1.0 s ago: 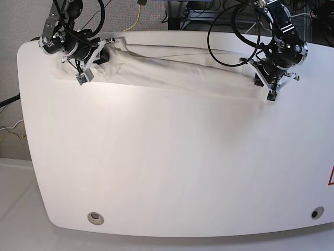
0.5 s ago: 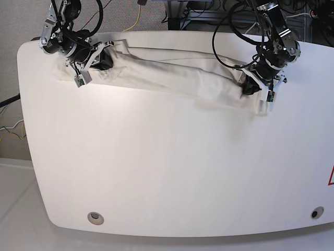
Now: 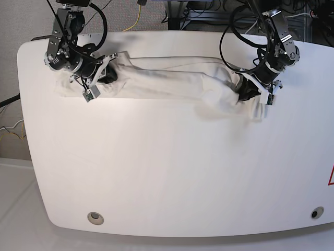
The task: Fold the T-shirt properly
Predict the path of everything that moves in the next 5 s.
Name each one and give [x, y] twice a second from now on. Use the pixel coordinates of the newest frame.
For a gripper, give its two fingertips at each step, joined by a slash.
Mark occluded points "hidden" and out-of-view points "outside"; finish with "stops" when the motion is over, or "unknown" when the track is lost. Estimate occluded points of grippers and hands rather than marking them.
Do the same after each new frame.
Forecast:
white T-shirt: [163, 83] [163, 88] [163, 93] [166, 95] [169, 99] [168, 102] [165, 105] stops
robot's left gripper: [244, 97]/[243, 97] [251, 97]/[250, 97] [263, 103]/[262, 103] [263, 110]/[262, 110] [260, 114]/[260, 114] [260, 117]/[260, 117] [263, 121]/[262, 121] [262, 128]/[262, 128] [261, 127]/[261, 127] [270, 129]/[270, 129] [278, 132]/[277, 132]
robot's right gripper: [113, 77]/[111, 78] [109, 89]/[107, 89] [105, 93]/[103, 94] [113, 95]/[110, 96] [118, 104]/[116, 105] [113, 108]/[110, 109] [107, 110]/[105, 111] [106, 110]/[104, 111] [104, 111]/[102, 112] [101, 116]/[99, 117] [96, 117]/[93, 118]

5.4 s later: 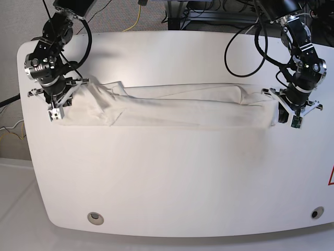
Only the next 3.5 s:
robot's left gripper: [282, 124]/[282, 124] [295, 99]/[294, 98] [313, 73]/[312, 73] [318, 40]/[317, 40] [304, 24]/[303, 24] [309, 32]/[309, 32] [318, 64]/[317, 64] [306, 99]/[306, 99]
robot's right gripper: [69, 105]/[67, 105] [47, 70]/[45, 71] [30, 44]/[28, 44] [40, 24]/[38, 24] [51, 5]/[49, 5] [44, 23]/[41, 24] [38, 48]/[35, 48] [39, 64]/[36, 65]

